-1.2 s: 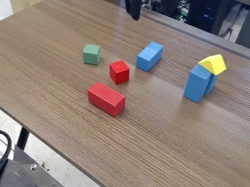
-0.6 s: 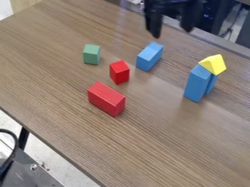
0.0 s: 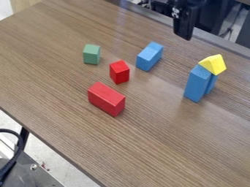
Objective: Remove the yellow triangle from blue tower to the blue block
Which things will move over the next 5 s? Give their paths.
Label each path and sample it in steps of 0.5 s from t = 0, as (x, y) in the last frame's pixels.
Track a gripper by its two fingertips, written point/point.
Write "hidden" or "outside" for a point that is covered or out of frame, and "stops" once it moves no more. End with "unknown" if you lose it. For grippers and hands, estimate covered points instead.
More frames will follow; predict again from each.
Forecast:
yellow triangle block: (214, 64) (214, 64) (214, 64) (214, 64) (214, 64) (214, 65) (207, 59) (185, 45) (162, 31) (159, 38) (157, 44)
black robot gripper: (184, 38)/(209, 27) (192, 49)/(215, 37) (202, 62)/(225, 51) (208, 60)/(231, 49) (208, 63)/(230, 52) (205, 67)/(225, 58) (199, 63)/(214, 56) (176, 50)/(191, 42) (154, 36)/(168, 28) (152, 42)/(166, 34) (150, 49)/(163, 40)

